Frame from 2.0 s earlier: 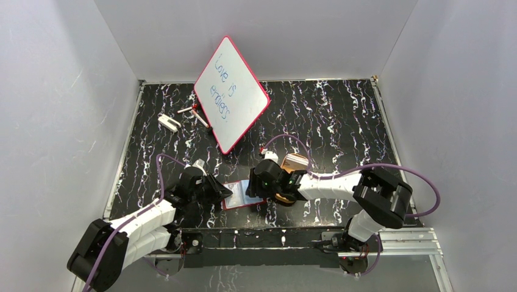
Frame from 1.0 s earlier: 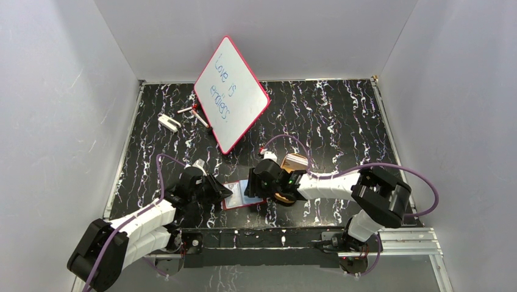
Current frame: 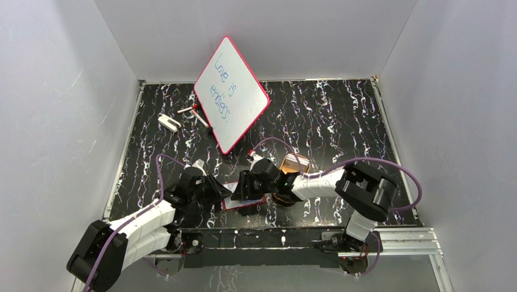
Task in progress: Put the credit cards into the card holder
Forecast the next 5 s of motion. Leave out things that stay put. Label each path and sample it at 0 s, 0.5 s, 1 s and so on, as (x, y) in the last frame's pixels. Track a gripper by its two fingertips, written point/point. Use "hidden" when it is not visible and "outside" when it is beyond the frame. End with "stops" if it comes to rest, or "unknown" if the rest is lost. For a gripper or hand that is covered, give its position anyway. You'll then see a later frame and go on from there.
robot's right gripper: (231, 197)/(239, 197) (246, 183)/(256, 183) (247, 190)/(256, 190) (242, 191)/(251, 191) (231, 195)/(239, 195) (228, 197)/(235, 197) (228, 197)/(236, 198) (229, 198)/(235, 199) (230, 194)/(238, 195) (234, 193)/(242, 193) (231, 195)/(238, 196)

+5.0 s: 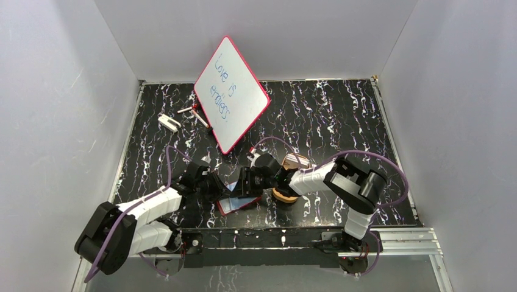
robot's left gripper: (232, 195)/(233, 194) (225, 197)/(230, 194) (214, 195)/(223, 188) (210, 193)/(219, 187) (221, 186)/(223, 184) (222, 199)/(222, 198) (224, 193)/(225, 192) (212, 187)/(216, 184) (207, 194)/(210, 191) stops
robot's right gripper: (230, 195)/(238, 196) (227, 197)/(234, 198) (221, 198)/(228, 198) (217, 199)/(223, 198) (226, 192)/(231, 190) (234, 193)/(239, 192) (238, 195)/(244, 194) (264, 153)/(274, 150) (296, 159)/(311, 154) (295, 163)/(309, 157) (299, 165)/(309, 160)

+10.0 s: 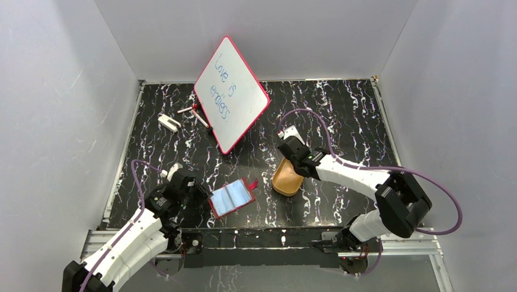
silver credit card: hidden hidden hidden hidden (294, 155) (276, 152) (263, 159) (250, 165) (242, 170) (238, 174) (237, 175)
robot's left gripper: (208, 197)/(211, 193) (208, 197)/(211, 193) (208, 197)/(211, 194) (208, 197)/(211, 194) (208, 196)/(211, 193) (217, 172)/(224, 163) (234, 169)/(236, 164) (233, 168)/(233, 166) (235, 169)/(235, 168) stops
robot's right gripper: (305, 163)/(307, 161) (304, 163)/(306, 162) (305, 166)/(306, 166) (304, 166)/(304, 166) (301, 161)/(301, 161) (276, 162)/(276, 162) (254, 177)/(254, 177) (253, 175)/(253, 175) (246, 179)/(246, 179) (245, 180)/(245, 180) (241, 178)/(242, 176)

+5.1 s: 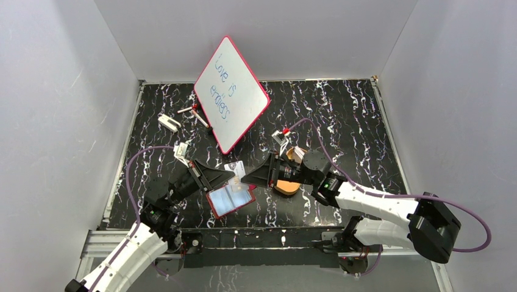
silver credit card: (237, 176) (236, 179) (236, 186) (236, 194) (233, 191) (233, 189) (235, 190) (237, 189) (240, 189) (241, 190) (243, 192)
robot's left gripper: (235, 173)/(235, 173) (231, 176)/(234, 174) (206, 197)/(210, 191) (206, 199)/(208, 197) (209, 200)/(209, 199) (205, 205)/(210, 199) (213, 201)/(217, 197) (212, 201)/(217, 196) (218, 201)/(222, 197) stops
robot's right gripper: (241, 178)/(242, 177) (241, 176)/(241, 176) (242, 191)/(242, 191) (240, 196)/(240, 196) (236, 191)/(236, 191) (236, 188)/(236, 188) (238, 189)/(238, 189) (245, 187)/(245, 187) (244, 188)/(244, 188) (244, 190)/(244, 190) (246, 192)/(246, 192)

